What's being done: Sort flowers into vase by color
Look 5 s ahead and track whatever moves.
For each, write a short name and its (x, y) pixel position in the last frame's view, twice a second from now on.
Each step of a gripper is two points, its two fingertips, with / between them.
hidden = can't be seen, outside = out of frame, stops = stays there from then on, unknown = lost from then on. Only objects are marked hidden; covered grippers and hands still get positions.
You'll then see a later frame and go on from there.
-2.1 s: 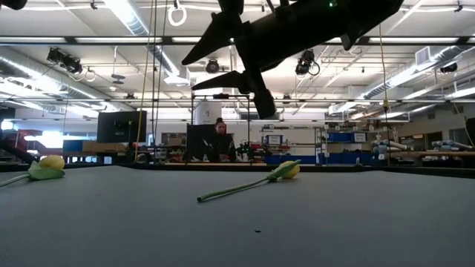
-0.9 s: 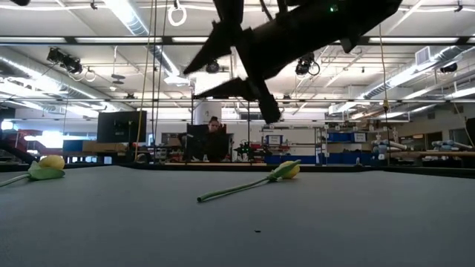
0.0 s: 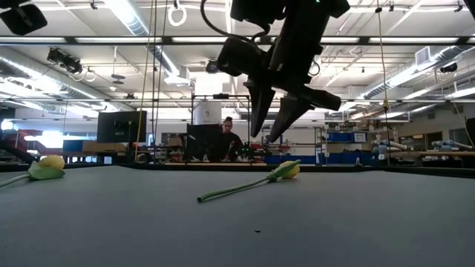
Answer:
yellow tulip with green stem: (260, 181) (260, 181) (260, 181) (259, 181) (259, 174) (216, 137) (161, 45) (151, 21) (151, 23) hidden hidden
robot's left gripper: outside outside outside outside (58, 8)/(55, 2) outside (106, 4)/outside (142, 1)/outside (161, 6)/outside outside outside
robot's right gripper: (253, 137)/(270, 142) (279, 164)/(295, 167) (275, 165)/(289, 168) (272, 172)/(285, 176) (259, 182)/(268, 185) (195, 127)/(195, 127) (165, 23)/(165, 24) outside outside outside outside/(169, 14)

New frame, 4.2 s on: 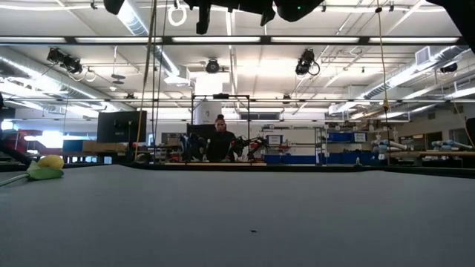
robot's left gripper: outside (103, 7)/(103, 7) outside outside outside outside outside outside (37, 33)/(20, 8) (57, 70)/(67, 58) (31, 119)/(53, 113)
robot's right gripper: outside outside/(167, 9) outside/(167, 14) outside outside outside outside (154, 33)/(165, 51) (120, 88)/(131, 106) (146, 103)/(158, 119) (179, 137)/(193, 148)

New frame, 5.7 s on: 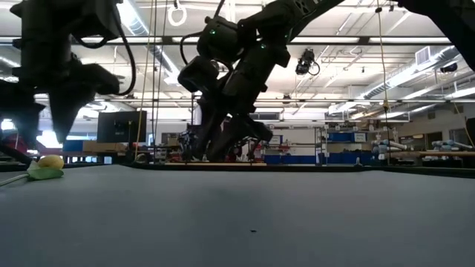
yellow tulip with green stem: (33, 173) (33, 173) (46, 159) (79, 126) (113, 92) hidden hidden hidden hidden hidden hidden
robot's left gripper: (32, 144)/(61, 140) (1, 166)/(36, 167) (14, 185)/(31, 184) (64, 162)/(66, 162) (109, 100)/(110, 99) outside outside outside outside outside outside
robot's right gripper: (197, 147)/(210, 156) (201, 149)/(213, 157) (200, 148)/(212, 156) (198, 147)/(211, 156) (182, 141)/(199, 153) (158, 123)/(175, 137) (151, 114)/(168, 130) (142, 105)/(160, 123) (148, 112)/(166, 129) (152, 118)/(169, 134) (161, 127)/(180, 142)

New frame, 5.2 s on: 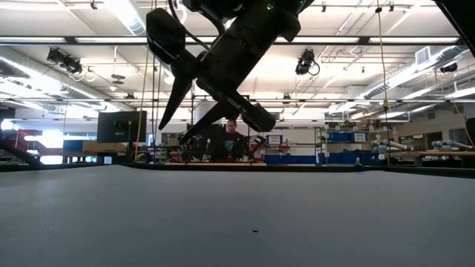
robot's right gripper: (161, 127)/(180, 142) (160, 126)/(179, 141) (159, 125)/(178, 141) (159, 125)/(178, 140) (159, 126)/(178, 141) (156, 123)/(174, 138) (162, 127)/(179, 140) (183, 143)/(200, 152) stops

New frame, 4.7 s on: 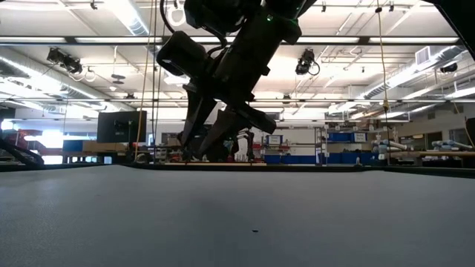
robot's right gripper: (183, 144)/(200, 153) (183, 144)/(200, 153) (184, 144)/(200, 153) (183, 144)/(199, 153) (183, 144)/(199, 153) (182, 144)/(199, 153) outside/(116, 24) outside outside outside outside

